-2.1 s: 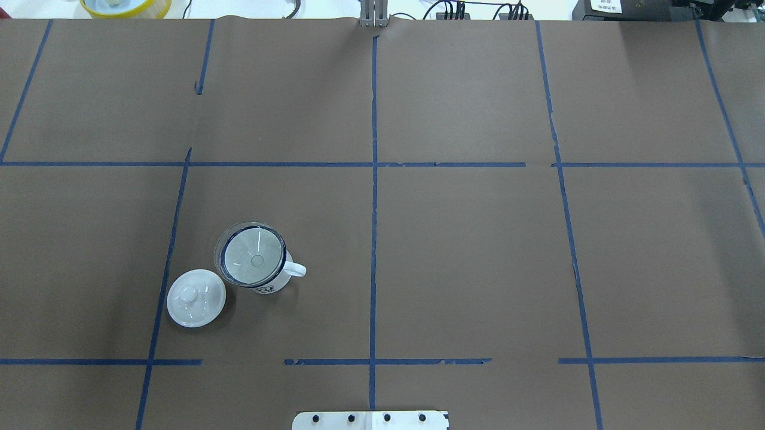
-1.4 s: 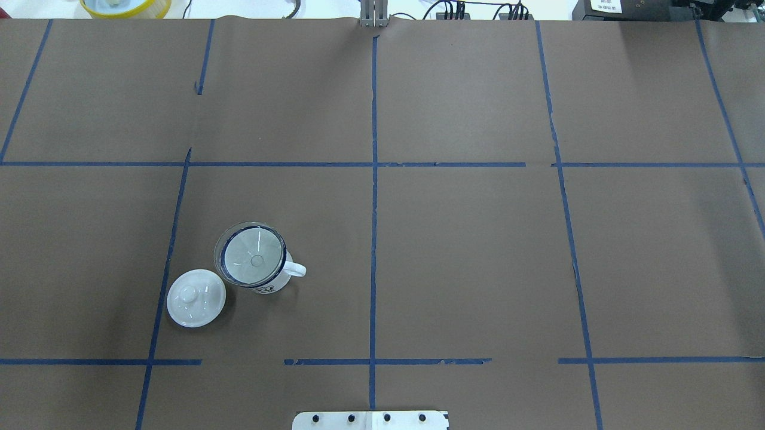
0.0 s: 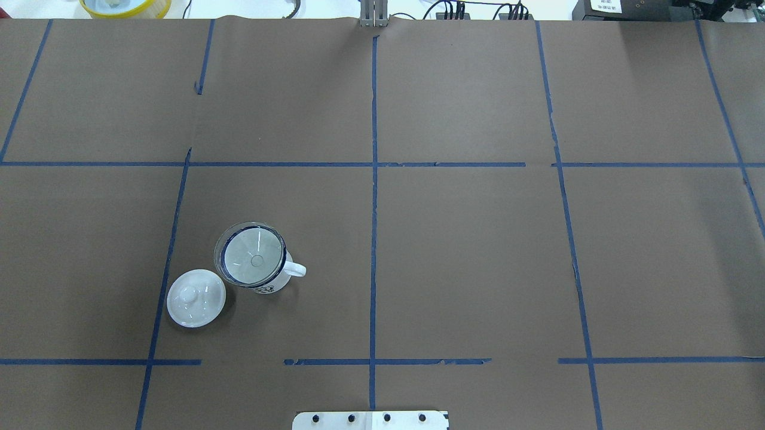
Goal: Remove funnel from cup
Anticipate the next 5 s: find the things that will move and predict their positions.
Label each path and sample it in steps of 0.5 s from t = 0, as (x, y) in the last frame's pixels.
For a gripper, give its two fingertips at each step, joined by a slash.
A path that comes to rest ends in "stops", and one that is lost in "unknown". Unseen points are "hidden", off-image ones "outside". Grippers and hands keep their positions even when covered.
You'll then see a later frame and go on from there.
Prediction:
clear funnel: (251, 254) (251, 254) (251, 254) (251, 254) (251, 254) (251, 254) (251, 254) (251, 254) (251, 254) (249, 252) (223, 182)
robot's left gripper: outside outside/(17, 114) (116, 160)/(165, 130) (201, 202)/(248, 170) (231, 222)/(274, 192) (248, 237)/(286, 213) (257, 238)/(280, 222) (264, 235)/(275, 228) (269, 234)/(272, 231) (268, 226)/(269, 225) (251, 159)/(253, 158)

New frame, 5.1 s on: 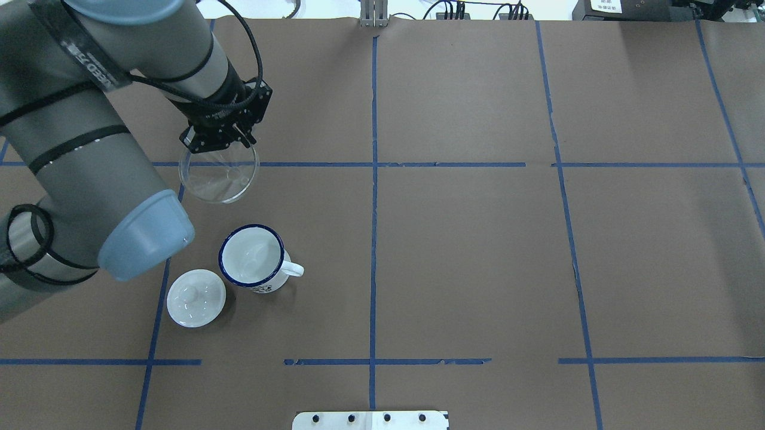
clear funnel: (219, 170) (231, 122) (243, 77) (245, 89) (248, 100) (251, 112) (256, 123) stops
robot's left gripper: (248, 144)/(249, 143) (244, 76)/(246, 74) (247, 48)/(248, 46) (239, 68)/(240, 66) (243, 76)/(243, 74) (249, 91)/(250, 90) (252, 99)/(253, 95) (248, 111)/(255, 87) (243, 125)/(258, 88) (202, 164)/(227, 128) (161, 226)/(200, 195)

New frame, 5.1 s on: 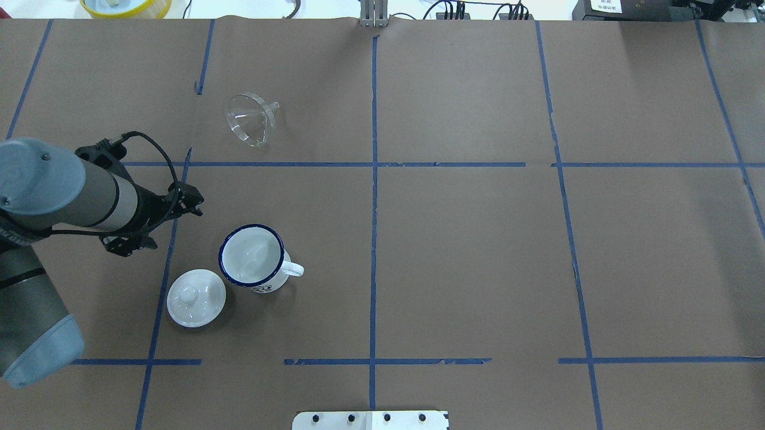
white round lid: (196, 297) (196, 297) (196, 297) (196, 297) (196, 297) (196, 297) (178, 270) (202, 245) (223, 237) (235, 236) (244, 238)
robot's left gripper: (156, 242)/(198, 212) (151, 311)/(197, 284) (171, 312)/(213, 287) (175, 309)/(210, 288) (178, 306)/(207, 289) (183, 302)/(202, 291) (167, 272)/(184, 261) (185, 246)/(203, 234) (221, 237)/(238, 224) (228, 236)/(245, 224) (233, 240)/(249, 228)

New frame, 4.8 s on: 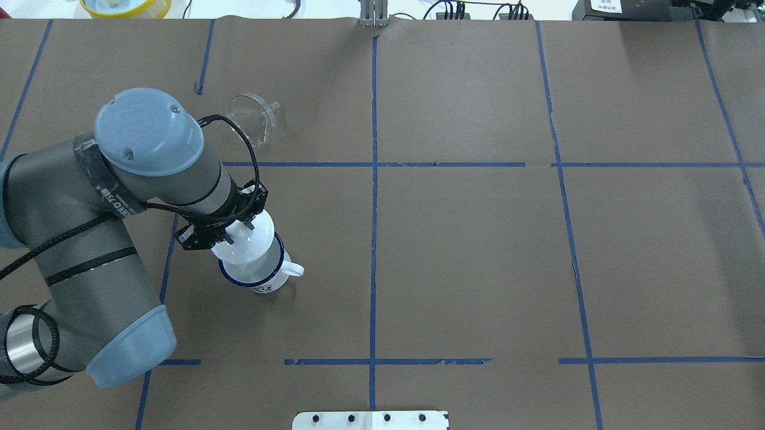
white round lid: (243, 235) (245, 243) (248, 250) stops
robot's left gripper: (231, 238)/(248, 226) (234, 246)/(251, 234) (236, 252)/(253, 240) (239, 257)/(256, 246) (240, 257)/(257, 245) (240, 256)/(256, 245) (226, 261)/(266, 236) (178, 214)/(231, 196) (29, 129)/(89, 124) outside outside

